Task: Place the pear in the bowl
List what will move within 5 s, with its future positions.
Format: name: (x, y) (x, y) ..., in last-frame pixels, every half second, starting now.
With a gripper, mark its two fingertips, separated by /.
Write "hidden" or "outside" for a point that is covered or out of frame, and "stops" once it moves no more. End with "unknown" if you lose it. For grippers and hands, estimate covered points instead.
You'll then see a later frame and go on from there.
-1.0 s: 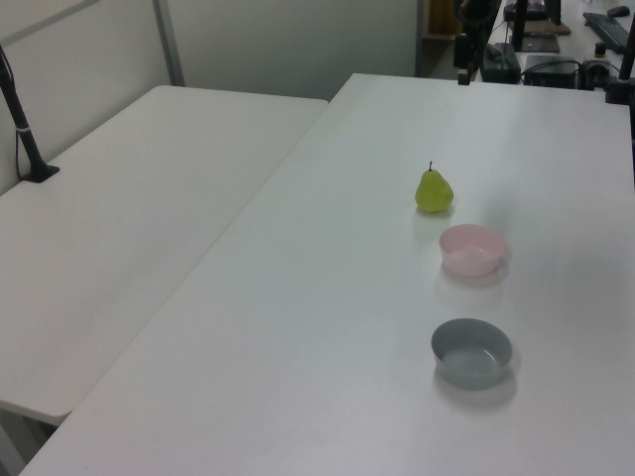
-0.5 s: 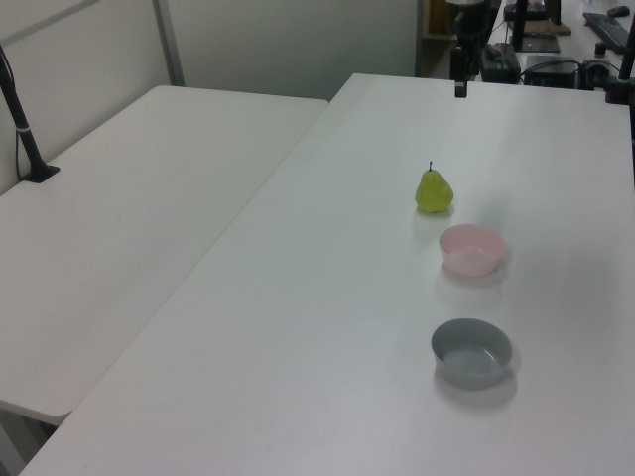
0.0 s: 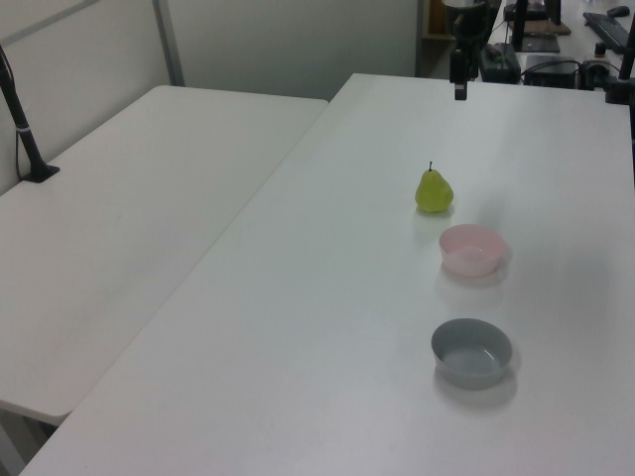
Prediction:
green pear: (434, 192) (434, 192) (434, 192) (434, 192) (433, 190) (432, 156) (453, 105) (457, 122) (467, 159) (472, 201) (477, 231)
gripper: (472, 79)/(461, 100) (463, 96)/(454, 117) (442, 155)/(437, 180) (436, 178)/(433, 203) (436, 184)/(434, 201) (435, 151)/(432, 168) (458, 97)/(455, 113) (459, 116)/(460, 132) (469, 149)/(475, 167) (472, 192)/(479, 211) (472, 224)/(481, 243)

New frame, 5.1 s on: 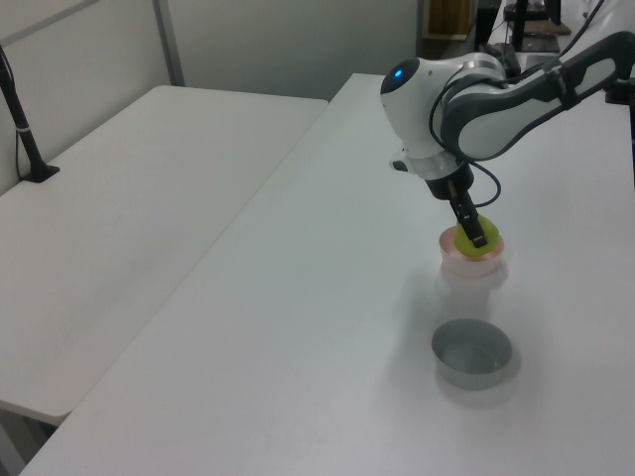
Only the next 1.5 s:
gripper: (473, 225)/(481, 245) (468, 219)/(480, 248) (454, 188)/(461, 218) (454, 114)/(449, 139)

